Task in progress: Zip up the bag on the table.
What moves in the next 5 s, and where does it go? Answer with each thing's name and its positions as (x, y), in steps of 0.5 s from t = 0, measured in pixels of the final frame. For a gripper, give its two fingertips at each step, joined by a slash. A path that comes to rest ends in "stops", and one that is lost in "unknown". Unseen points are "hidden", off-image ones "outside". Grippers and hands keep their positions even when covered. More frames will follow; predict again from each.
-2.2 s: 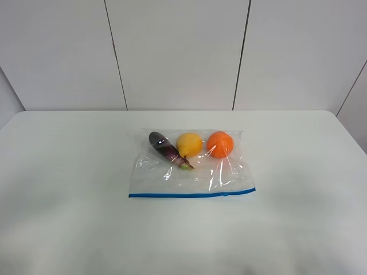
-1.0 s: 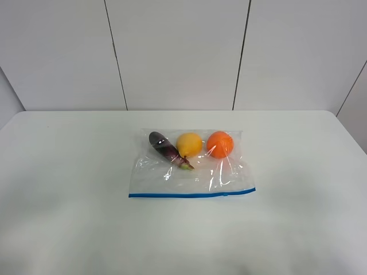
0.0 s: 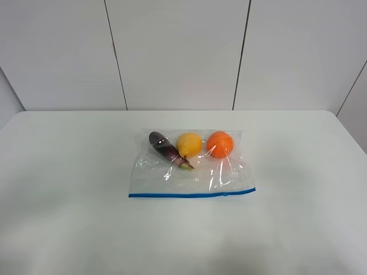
right gripper: outside outside (314, 131)/(334, 140) (297, 138)/(322, 147) (272, 158)/(300, 168) (258, 174)/(284, 185) (248, 180)/(271, 192) (240, 185)/(262, 196) (237, 187)/(255, 197) (241, 190)/(250, 196) (245, 192)/(248, 195)

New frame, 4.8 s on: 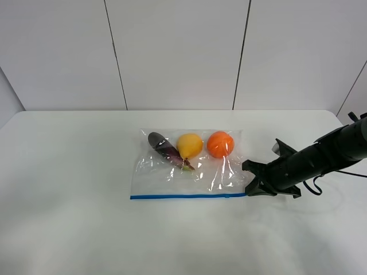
clear zip bag with blue zipper holding produce: (192, 164) (192, 164) (188, 154) (187, 143) (187, 138) stops
right gripper: (245, 192)/(248, 195) (245, 192)/(248, 195) (240, 172)/(242, 175) (238, 156)/(240, 159) (237, 150)/(239, 152) stops

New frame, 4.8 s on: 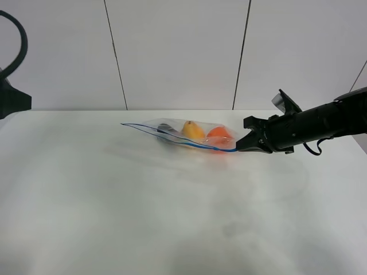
left gripper: (0, 70)/(31, 101) (44, 91)/(79, 124) (79, 106)/(117, 141) (87, 102)/(126, 138) (131, 115)/(167, 144) (177, 122)/(206, 153) (204, 127)/(227, 157) (213, 130)/(234, 166) (218, 132)/(237, 177) (218, 130)/(237, 173) (215, 127)/(232, 171)

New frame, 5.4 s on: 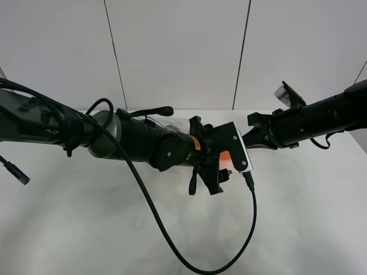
left gripper: (216, 129)/(231, 172) (217, 126)/(233, 163) (220, 133)/(230, 158) (223, 142)/(227, 153) (225, 146)/(226, 150) (225, 146)/(226, 150) (215, 144)/(216, 147) (204, 139)/(205, 143) (193, 135)/(194, 138) (182, 131)/(183, 134) (174, 127)/(175, 131)

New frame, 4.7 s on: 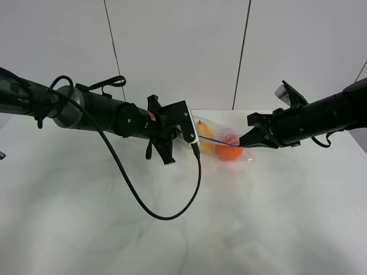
left gripper: (178, 129)/(179, 133) (171, 126)/(172, 130) (165, 123)/(166, 127) (154, 120)/(155, 123) (152, 119)/(153, 123) (144, 118)/(146, 121) (144, 118)/(146, 122) (140, 115)/(144, 123) (136, 109)/(146, 126) (117, 98)/(125, 112) (98, 110)/(94, 121)
right gripper: (239, 144)/(241, 147) (239, 144)/(241, 147) (239, 144)/(241, 147) (240, 146)/(243, 149) (241, 147)/(243, 150) (242, 148)/(244, 151) (242, 149)/(244, 151) (244, 150)/(247, 153) stops

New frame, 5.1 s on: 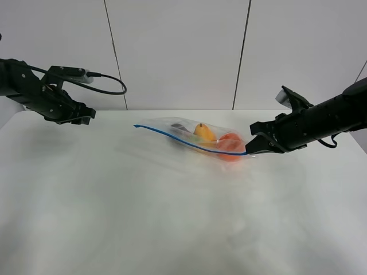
left gripper: (95, 112)/(89, 122) (84, 106)/(79, 120) (58, 91)/(54, 108) (10, 71)/(15, 92) outside outside outside outside outside outside outside

